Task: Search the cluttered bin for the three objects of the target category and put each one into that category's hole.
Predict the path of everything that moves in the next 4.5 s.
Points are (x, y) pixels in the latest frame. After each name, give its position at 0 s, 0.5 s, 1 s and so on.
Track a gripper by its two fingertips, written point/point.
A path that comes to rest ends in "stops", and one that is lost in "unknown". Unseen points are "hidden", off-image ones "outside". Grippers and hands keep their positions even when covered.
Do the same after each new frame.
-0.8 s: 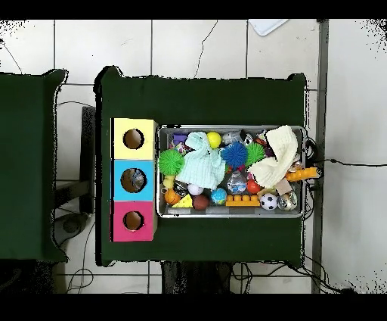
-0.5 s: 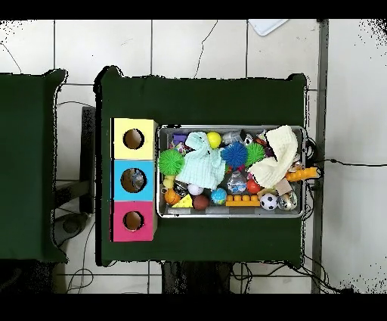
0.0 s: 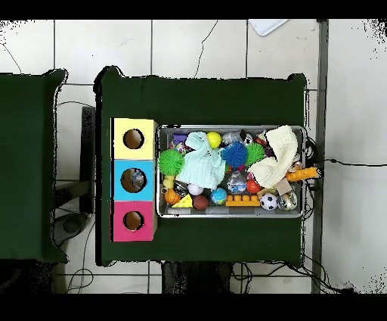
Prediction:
gripper: outside outside outside outside outside (385, 249)/outside (365, 250)/(377, 256) (352, 251)/(366, 256) (340, 248)/(354, 253) (315, 252)/(330, 258)

